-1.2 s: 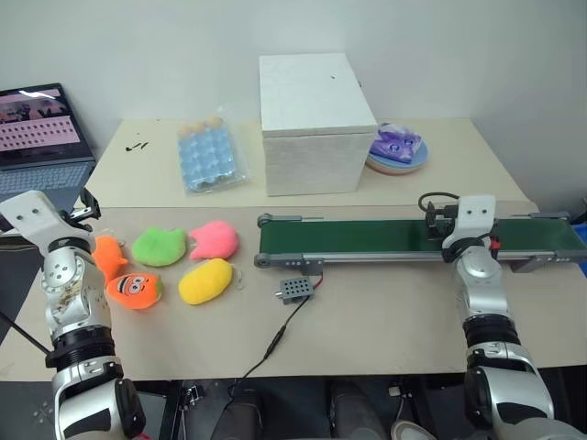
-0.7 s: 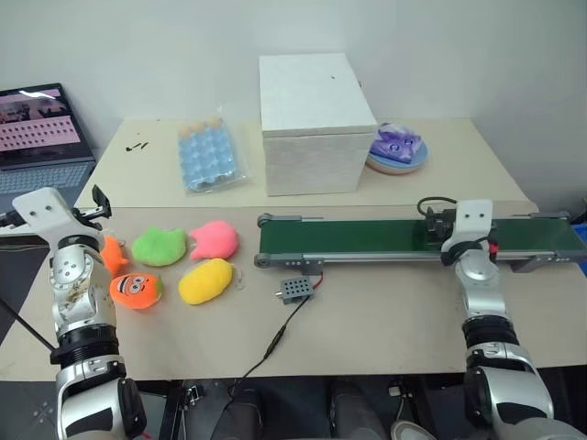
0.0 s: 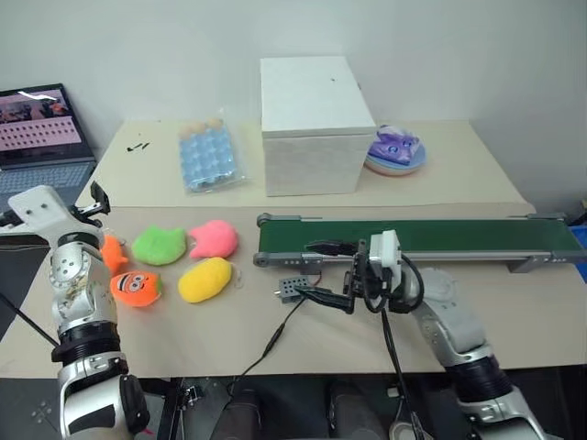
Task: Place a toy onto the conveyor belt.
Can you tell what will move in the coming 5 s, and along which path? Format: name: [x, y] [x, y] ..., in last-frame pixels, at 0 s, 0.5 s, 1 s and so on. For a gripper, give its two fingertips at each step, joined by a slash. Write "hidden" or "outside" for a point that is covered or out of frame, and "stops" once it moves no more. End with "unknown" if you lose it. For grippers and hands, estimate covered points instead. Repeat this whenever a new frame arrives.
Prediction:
orange fish-shaped plush toy: [101, 258] [101, 258] [101, 258] [101, 258] [103, 256] [113, 247] [110, 244] [105, 247] [116, 237] [188, 214] [260, 192]
left gripper: [94, 182]/[81, 225] [54, 230]/[44, 265] [66, 244]/[57, 277] [85, 252]/[77, 282] [94, 256]/[86, 283] [118, 244]/[109, 270] [125, 242]/[116, 261] [122, 245]/[116, 255] [129, 236]/[125, 245] [190, 211]/[186, 219] [250, 185]/[247, 193]
right gripper: [306, 247]/[294, 289] [299, 265]/[285, 305] [302, 266]/[286, 305] [306, 263]/[289, 301] [309, 260]/[291, 297] [315, 256]/[296, 292] [317, 255]/[297, 290] [319, 256]/[298, 290] [319, 256]/[298, 289] [315, 247]/[294, 280] [311, 237]/[290, 270]

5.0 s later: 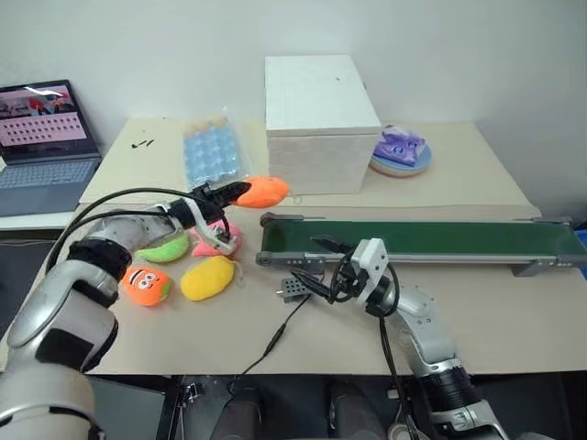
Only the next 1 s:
orange fish-shaped plush toy: [260, 192] [274, 225] [292, 236]
left gripper: [250, 185]/[247, 193] [267, 214]/[262, 223] [270, 210]/[258, 224]
right gripper: [311, 237]/[290, 270] [317, 227]/[294, 256] [318, 225]/[294, 252]

